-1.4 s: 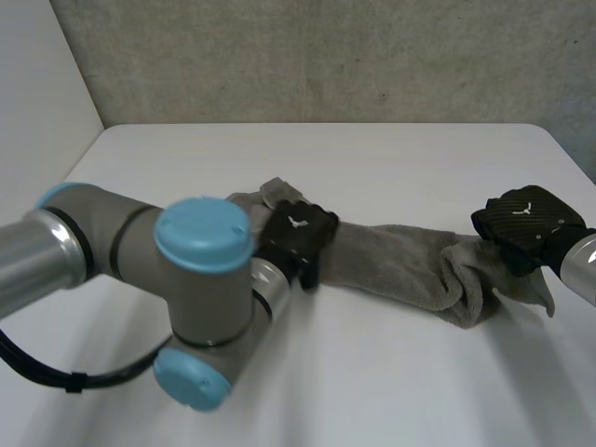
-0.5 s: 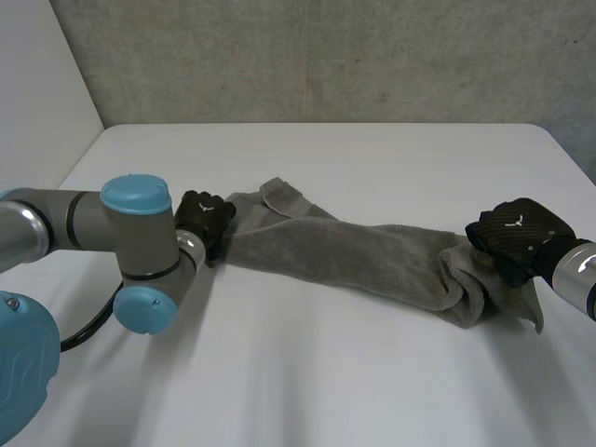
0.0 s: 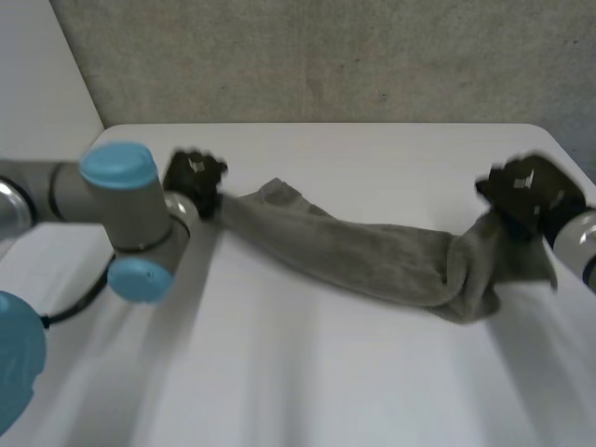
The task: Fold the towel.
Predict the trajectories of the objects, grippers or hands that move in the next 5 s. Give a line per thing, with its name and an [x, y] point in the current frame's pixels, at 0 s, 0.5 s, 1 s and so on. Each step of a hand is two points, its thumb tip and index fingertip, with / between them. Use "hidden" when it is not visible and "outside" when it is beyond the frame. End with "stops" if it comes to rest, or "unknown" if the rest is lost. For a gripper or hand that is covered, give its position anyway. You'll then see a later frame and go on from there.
gray towel: [382, 254] [366, 262] [351, 270] [351, 283] [356, 290] [345, 258] [316, 185] [324, 216] [326, 230] stops
left black-gloved robot hand: [210, 216]/[223, 179] [186, 222]/[199, 185] [162, 228]/[174, 190] [156, 231]/[169, 194] [161, 232]/[174, 195] [160, 206]/[173, 170] [168, 138]/[178, 98] [174, 217]/[188, 177] [154, 243]/[170, 203] stops
right black-gloved robot hand: [514, 234]/[486, 199] [529, 271]/[494, 236] [544, 308]/[502, 272] [508, 306]/[454, 246] [427, 286]/[390, 234] [401, 238]/[383, 208] [419, 178]/[398, 141] [438, 259]/[409, 224] [480, 277]/[455, 237] [476, 289]/[452, 256] [467, 286]/[446, 257]

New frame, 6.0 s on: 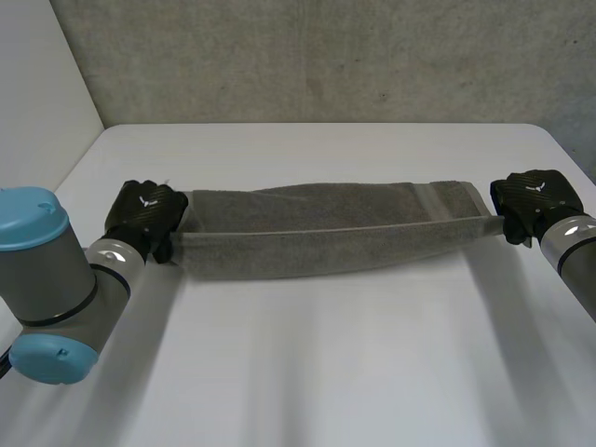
gray towel: [331, 230] [340, 228] [350, 226] [344, 217] [328, 204] [341, 199] [354, 239] [353, 265] [351, 257] [349, 250] [347, 254]
left black-gloved robot hand: [163, 259]/[180, 218] [152, 227]/[169, 189] [140, 194]/[158, 160] [145, 194]/[162, 161] [161, 216]/[177, 182] [128, 194]/[147, 155] [129, 213]/[149, 177] [172, 226]/[190, 191] [191, 207]/[208, 171] [192, 206]/[208, 157] [190, 226]/[207, 147]
right black-gloved robot hand: [514, 240]/[498, 210] [534, 217]/[509, 185] [554, 193]/[521, 160] [534, 200]/[499, 166] [487, 229]/[456, 193] [543, 209]/[512, 163] [571, 226]/[539, 184] [529, 247]/[502, 213] [506, 233]/[486, 199] [502, 228]/[483, 183] [502, 243]/[480, 172]

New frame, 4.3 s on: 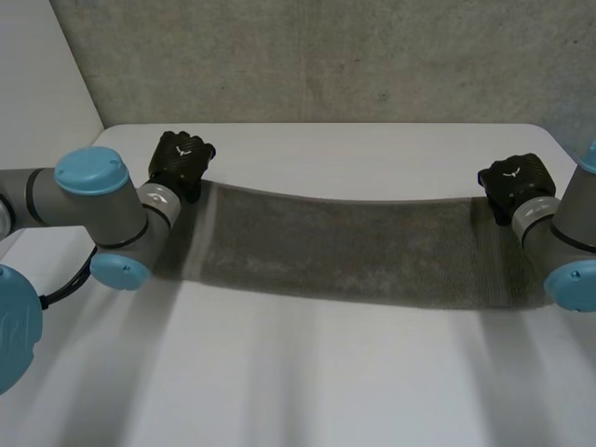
gray towel: [349, 248] [347, 252] [346, 255] [374, 256] [390, 257] [349, 258] stops
left black-gloved robot hand: [193, 198]/[209, 161] [191, 218]/[207, 151] [192, 241]/[211, 155] [193, 255]/[213, 164] [190, 242]/[209, 148] [209, 229]/[229, 131] [266, 248]/[298, 151] [322, 289]/[366, 203] [277, 268]/[304, 192] [267, 253]/[287, 170] [290, 269]/[313, 183]
right black-gloved robot hand: [502, 222]/[484, 187] [502, 237]/[481, 177] [505, 268]/[484, 210] [544, 283]/[533, 248] [488, 247]/[473, 203] [323, 242]/[295, 176] [359, 274]/[336, 186] [436, 313]/[403, 240] [440, 307]/[414, 255] [441, 305]/[418, 261] [438, 308]/[414, 262]

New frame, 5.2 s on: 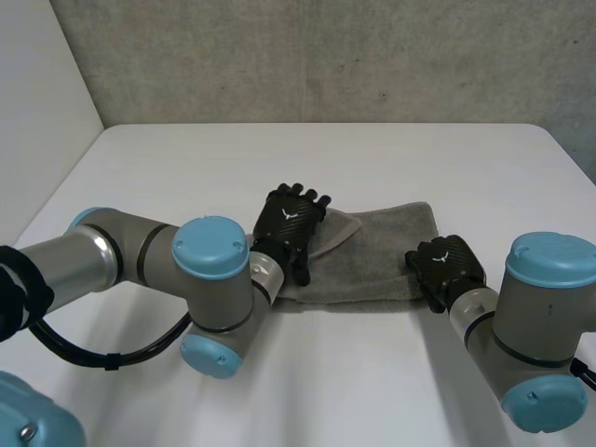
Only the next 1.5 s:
gray towel: [348, 258] [341, 257] [318, 263] [304, 265]
left black-gloved robot hand: [303, 282]/[327, 199] [255, 255]/[262, 171] [238, 245]/[243, 153] [211, 233]/[208, 140]
right black-gloved robot hand: [436, 309]/[412, 264] [430, 297]/[404, 252] [359, 262]/[327, 205] [297, 277]/[250, 204]

